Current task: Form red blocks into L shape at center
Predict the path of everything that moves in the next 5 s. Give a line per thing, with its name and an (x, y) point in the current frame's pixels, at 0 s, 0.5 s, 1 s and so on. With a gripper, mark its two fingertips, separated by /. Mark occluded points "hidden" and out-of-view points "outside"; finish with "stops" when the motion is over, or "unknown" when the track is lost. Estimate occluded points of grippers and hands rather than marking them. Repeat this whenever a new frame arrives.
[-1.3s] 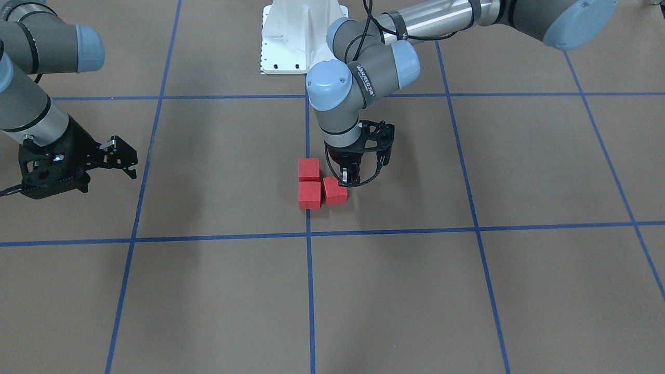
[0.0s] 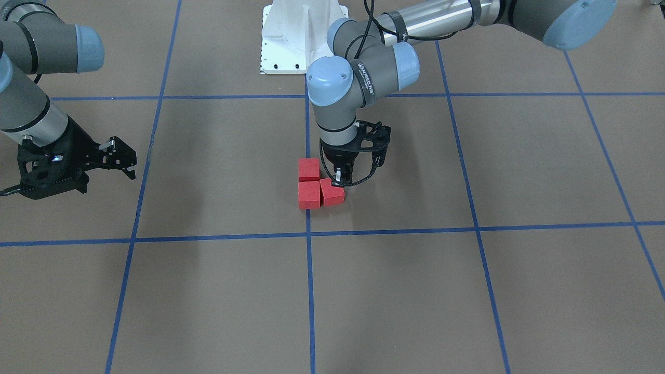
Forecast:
robot's left gripper: (349, 186)/(349, 186) (349, 187)/(349, 187) (346, 188)/(346, 188) (352, 197)/(352, 197) (381, 213)/(381, 213) (460, 217)/(459, 218) (593, 194)/(562, 205) outside outside outside outside
robot's right gripper: (133, 177)/(87, 189) (132, 177)/(87, 190) (132, 177)/(87, 190) (130, 178)/(85, 191) (113, 184)/(65, 196) (42, 193)/outside outside outside outside outside outside

